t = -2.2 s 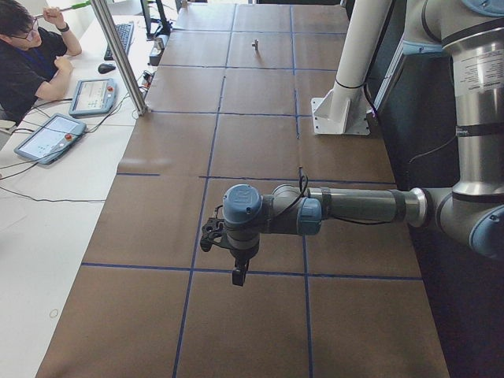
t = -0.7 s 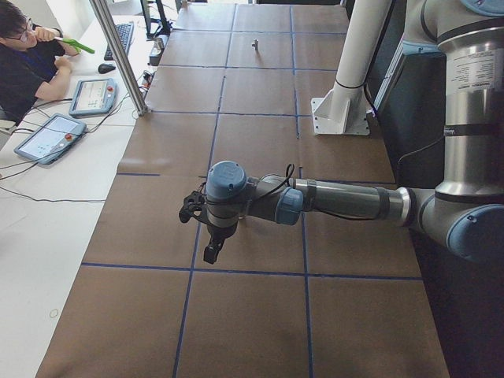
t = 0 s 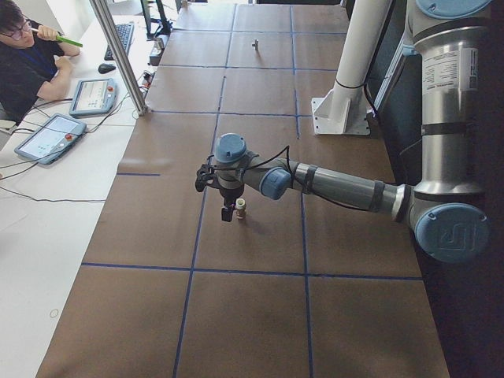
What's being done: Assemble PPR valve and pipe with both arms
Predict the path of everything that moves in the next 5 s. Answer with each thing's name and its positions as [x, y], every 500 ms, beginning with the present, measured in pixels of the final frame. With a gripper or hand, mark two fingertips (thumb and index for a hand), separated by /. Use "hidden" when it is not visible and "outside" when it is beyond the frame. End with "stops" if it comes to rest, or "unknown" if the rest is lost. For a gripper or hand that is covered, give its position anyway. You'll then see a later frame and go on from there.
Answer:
white and brass PPR valve with red handle: [239, 208] [239, 208] [239, 208] [239, 208] [239, 208] [239, 208] [238, 184] [237, 157] [237, 131] [242, 109] [246, 105]
reacher stick with green handle: [52, 36] [52, 35] [53, 33] [53, 32] [54, 31] [55, 31] [55, 29] [55, 27] stops
hand on the left: [37, 31]/[39, 28] [39, 31]/[41, 27] [41, 30]/[43, 26] [43, 29]/[46, 25] [44, 30]/[47, 26] [45, 30]/[48, 26] [45, 28]/[48, 24] [45, 26]/[49, 22] stops
robot's left gripper: [229, 220]/[235, 198] [237, 215]/[241, 195] [239, 217]/[243, 198] [239, 215]/[242, 196] [241, 214]/[244, 195] [242, 209]/[244, 199] [244, 200]/[246, 191] [234, 169]/[234, 160] [243, 128]/[241, 121] [248, 106]/[245, 99] [252, 104]/[250, 98]

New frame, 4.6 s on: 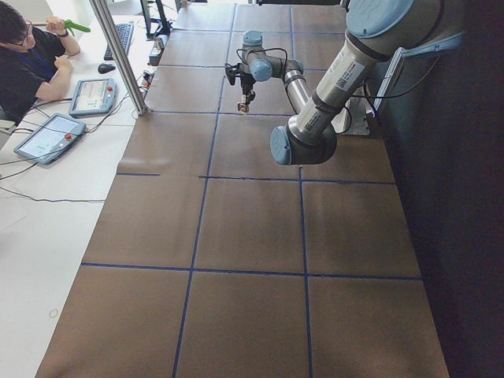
reacher stick with green handle: [55, 24] [55, 23] [55, 25] [55, 32] [56, 36] [58, 37] [60, 37] [62, 36] [63, 31] [59, 29] [54, 27]
hand on the left: [46, 24]/[50, 20] [47, 23]/[51, 19] [48, 24]/[51, 20] [46, 31]/[49, 27] [47, 34]/[50, 30] [49, 35]/[53, 30] [52, 35]/[56, 31] [53, 33]/[56, 29] [53, 30]/[56, 25] [48, 28]/[51, 23] [41, 26]/[45, 22]
robot's left gripper: [249, 104]/[246, 98] [253, 104]/[250, 99] [255, 106]/[252, 100] [255, 110]/[250, 98] [257, 109]/[253, 95] [250, 127]/[251, 112] [226, 174]/[236, 158] [217, 249]/[227, 223] [233, 276]/[240, 247] stops
robot's right gripper: [260, 6]/outside [260, 6]/[258, 0] [261, 6]/[258, 0] [261, 6]/[258, 0] [260, 6]/[258, 0] [260, 6]/[257, 0] [256, 7]/[252, 1] [250, 10]/[247, 4] [249, 24]/[248, 17] [253, 35]/[254, 28] [256, 41]/[258, 34]

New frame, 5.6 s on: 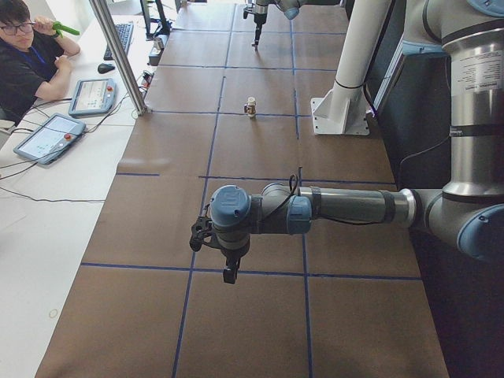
small metal pipe fitting: [255, 45] [255, 45] [255, 45] [255, 45] [255, 45] [254, 47] [251, 51] [248, 55] [251, 67] [255, 81] [255, 89]
reacher stick with green handle: [47, 25] [53, 28] [60, 31] [62, 34] [67, 34] [71, 33] [74, 31] stops
hand on the left: [34, 24]/[37, 20] [41, 26]/[44, 22] [48, 28]/[52, 24] [51, 32]/[55, 27] [58, 33]/[62, 28] [67, 32]/[71, 27] [75, 31]/[79, 27] [82, 31]/[88, 27] stops
robot's right gripper: [257, 45]/[259, 38] [257, 45]/[258, 37] [256, 45]/[258, 38] [256, 45]/[257, 39] [256, 45]/[257, 40] [256, 44]/[257, 41] [248, 42]/[249, 40] [248, 51]/[250, 49] [259, 68]/[262, 66] [259, 79]/[263, 77] [254, 88]/[258, 86]

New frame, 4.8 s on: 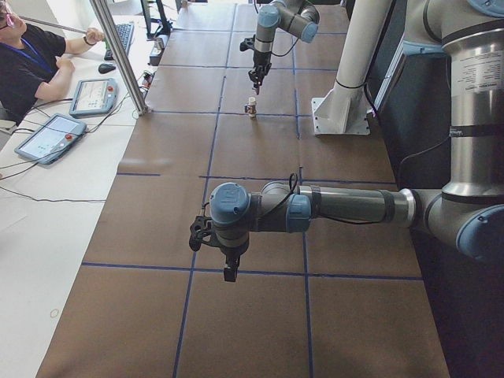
reacher stick with green handle: [77, 31] [76, 34] [73, 34] [68, 33] [63, 30] [57, 26] [51, 22] [57, 27] [65, 33] [71, 37] [72, 35]
hand on the left: [87, 33]/[92, 29] [80, 35]/[85, 30] [71, 34]/[76, 29] [61, 32]/[66, 27] [53, 28]/[57, 24] [46, 25]/[50, 20] [39, 21]/[43, 17] [47, 26]/[50, 21] [55, 31]/[60, 27] [64, 36]/[68, 31] [68, 35]/[73, 31]

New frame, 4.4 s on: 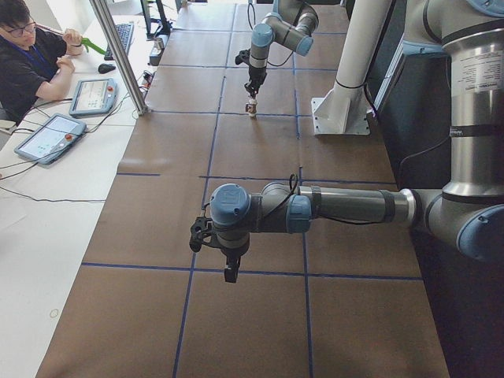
reacher stick with green handle: [71, 38] [72, 36] [74, 34] [75, 33] [75, 34] [76, 34] [76, 35] [74, 34] [72, 32] [69, 29] [60, 27]
hand on the left: [63, 36]/[68, 31] [68, 35]/[72, 31] [72, 34]/[77, 30] [76, 34]/[80, 30] [78, 35]/[83, 31] [79, 36]/[84, 32] [78, 37]/[83, 32] [73, 34]/[78, 30] [68, 32]/[72, 27] [62, 29]/[65, 24] [48, 25]/[51, 21]
robot's left gripper: [234, 276]/[240, 247] [234, 276]/[240, 247] [234, 276]/[240, 247] [234, 277]/[240, 247] [235, 279]/[240, 249] [242, 287]/[246, 257] [240, 285]/[244, 256] [244, 288]/[248, 258] [246, 289]/[250, 259] stops
robot's right gripper: [253, 94]/[256, 91] [253, 94]/[256, 91] [251, 95]/[258, 90] [248, 95]/[259, 85] [237, 83]/[245, 72] [223, 59]/[227, 48] [228, 31]/[227, 22] [246, 16]/[243, 10] [257, 5]/outside stops

